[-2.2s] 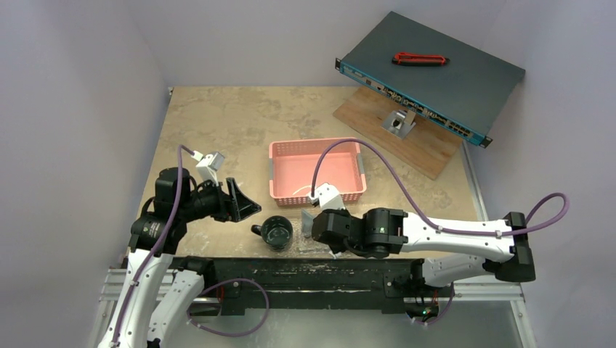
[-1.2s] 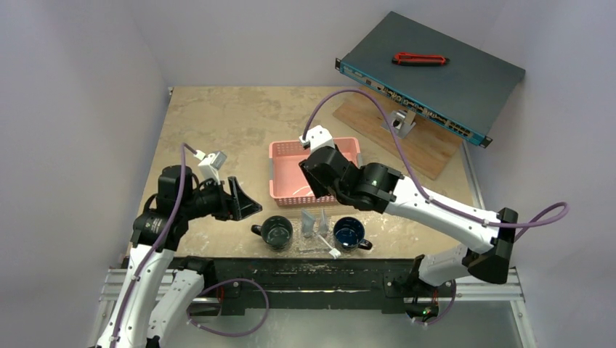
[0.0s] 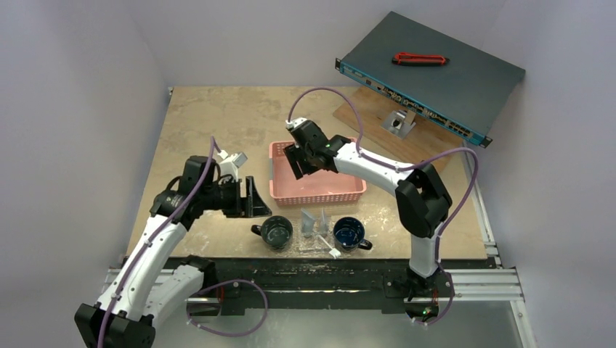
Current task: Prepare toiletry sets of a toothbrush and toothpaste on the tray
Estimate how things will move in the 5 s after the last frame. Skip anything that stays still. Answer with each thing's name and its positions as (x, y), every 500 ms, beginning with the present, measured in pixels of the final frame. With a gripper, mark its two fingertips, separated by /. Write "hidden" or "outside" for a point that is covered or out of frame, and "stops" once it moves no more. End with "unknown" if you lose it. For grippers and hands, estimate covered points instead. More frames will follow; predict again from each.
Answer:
pink plastic basket: (317, 171) (317, 171) (317, 173) (317, 175) (317, 175) (317, 175) (317, 175) (317, 175) (316, 175) (314, 164) (314, 146)
robot's right gripper: (297, 173)/(313, 165) (298, 187)/(311, 177) (301, 196)/(312, 185) (304, 199)/(315, 188) (300, 187)/(313, 179) (296, 178)/(310, 170) (325, 151)/(346, 145) (349, 164)/(369, 160) (354, 168)/(364, 166) (356, 158)/(357, 158) (358, 135)/(359, 135)

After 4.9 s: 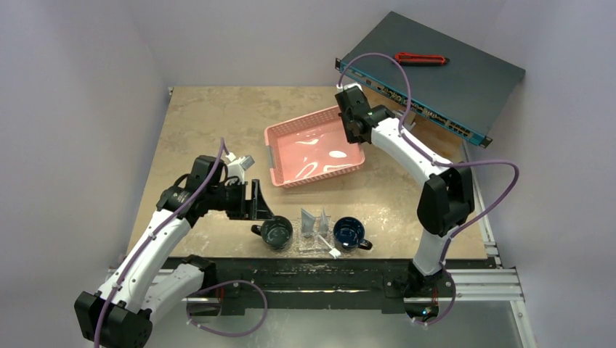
pink plastic basket: (314, 147) (315, 140) (314, 149) (316, 155) (329, 152) (322, 147) (318, 146) (314, 144) (310, 140) (308, 145) (307, 163)
light blue toothbrush: hidden hidden hidden hidden hidden hidden (318, 170) (307, 166) (293, 160) (282, 161) (276, 173)
pale pink toothbrush: hidden (320, 170) (328, 172) (338, 173) (352, 170) hidden hidden hidden (286, 162) (281, 165) (272, 176)
robot's right gripper: (358, 136)/(359, 136) (357, 124)/(358, 124) (354, 110)/(355, 110) (340, 110)/(340, 109) (333, 108)/(333, 107) (320, 107)/(319, 106) (313, 109)/(312, 109) (318, 110)/(318, 109) (337, 105)/(338, 104) (348, 118)/(349, 117) (347, 158)/(350, 157)

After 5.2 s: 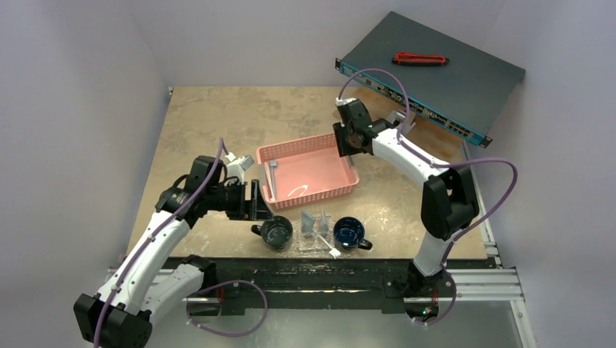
light blue toothbrush: (273, 179) (273, 179) (273, 179) (273, 179) (273, 179) (272, 179) (271, 179) (276, 179) (281, 179) (286, 180) (295, 177)
pale pink toothbrush: (269, 181) (269, 181) (269, 181) (269, 181) (268, 181) (268, 181) (268, 181) (274, 182) (279, 184) (285, 185) (285, 186)
robot's right gripper: (342, 152)/(353, 149) (326, 138)/(337, 136) (299, 152)/(310, 149) (278, 161)/(289, 158) (268, 167)/(280, 164) (271, 168)/(281, 166) (271, 171)/(279, 169) (273, 171)/(278, 169) (279, 170)/(279, 170) (284, 170)/(284, 170) (287, 155)/(287, 155)

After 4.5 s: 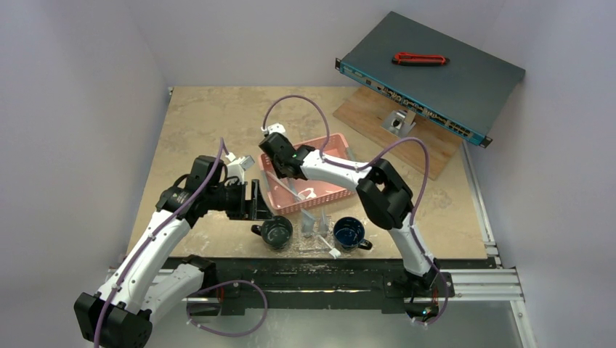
light blue toothbrush: (287, 180) (295, 177) (295, 163) (293, 154) (300, 164) (308, 184) (304, 207) (296, 205) stops
robot's left gripper: (259, 216)/(274, 217) (259, 216)/(274, 217) (260, 216)/(275, 217) (263, 192)/(276, 195) (260, 177)/(273, 184) (261, 177)/(271, 188) (268, 184)/(273, 197) (268, 184)/(273, 197) (268, 186)/(272, 193) stops
robot's right gripper: (284, 169)/(284, 169) (287, 154)/(287, 154) (288, 139)/(288, 139) (285, 133)/(285, 133) (288, 142)/(288, 142) (294, 171)/(294, 171) (288, 197)/(288, 197) (279, 198)/(279, 198) (277, 197)/(277, 197) stops

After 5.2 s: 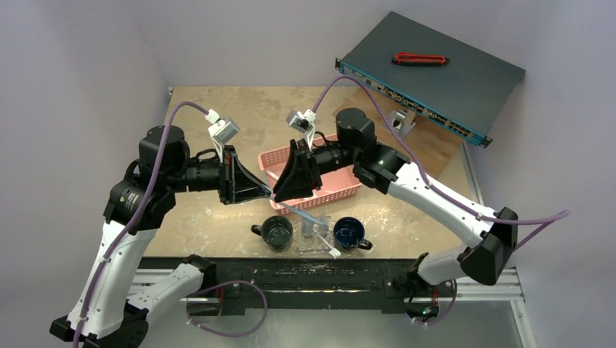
light blue toothbrush: (294, 206) (287, 220) (285, 230) (287, 233) (289, 235) hidden hidden hidden hidden hidden hidden
robot's left gripper: (269, 188)/(270, 191) (271, 202)/(273, 204) (279, 218)/(281, 221) (284, 221)/(287, 224) (291, 222)/(294, 225) (295, 226)/(298, 229) (297, 231)/(300, 234) (300, 233)/(303, 236) (302, 235)/(305, 238) stops
robot's right gripper: (275, 197)/(274, 190) (301, 162)/(305, 154) (318, 154)/(328, 148) (326, 156)/(337, 150) (327, 158)/(338, 153) (327, 160)/(339, 155) (327, 161)/(339, 155) (326, 163)/(338, 158) (326, 164)/(337, 160) stops

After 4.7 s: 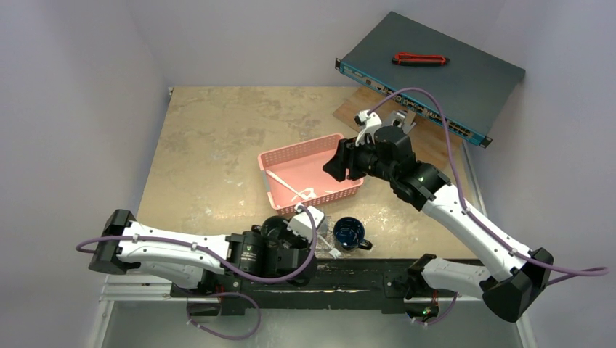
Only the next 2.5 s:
robot's left gripper: (301, 236)/(307, 240) (297, 234)/(307, 241) (291, 217)/(315, 235) (269, 182)/(300, 198) (220, 158)/(254, 160) (208, 162)/(241, 164)
robot's right gripper: (324, 167)/(338, 162) (323, 168)/(338, 163) (323, 168)/(341, 162) (343, 148)/(366, 143) (364, 129)/(388, 125) (373, 138)/(401, 129)

